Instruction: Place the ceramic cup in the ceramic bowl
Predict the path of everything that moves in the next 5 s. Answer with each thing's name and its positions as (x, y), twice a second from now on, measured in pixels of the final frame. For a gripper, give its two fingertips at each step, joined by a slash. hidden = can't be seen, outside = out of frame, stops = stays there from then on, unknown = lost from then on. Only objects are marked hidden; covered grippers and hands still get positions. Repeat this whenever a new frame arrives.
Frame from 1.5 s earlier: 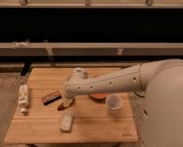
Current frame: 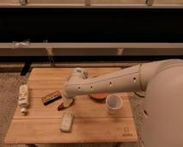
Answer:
white ceramic cup: (114, 104) (114, 104) (114, 104) (114, 104) hidden (114, 104) (114, 104) (114, 104) (113, 102) (115, 95) (115, 85)
robot's right gripper: (66, 87)/(67, 107) (66, 87)/(67, 107) (66, 87)/(67, 107) (73, 89)/(73, 109) (92, 97)/(89, 119) (112, 106)/(106, 127) (117, 105)/(111, 125) (110, 103)/(106, 120) (107, 109)/(106, 115) (113, 105)/(113, 106) (116, 91)/(116, 92)

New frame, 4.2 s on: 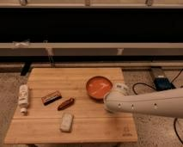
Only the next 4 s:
white ceramic cup: (112, 102) (117, 90) (113, 83) (106, 79) (101, 81) (100, 82) (99, 82) stops
robot's right gripper: (109, 110)/(108, 111) (115, 100)/(115, 102) (111, 87)/(111, 89) (102, 85)/(102, 88) (98, 81)/(99, 94) (97, 81)/(99, 97) (97, 82)/(99, 99) (100, 77)/(103, 95) (101, 75)/(105, 94)

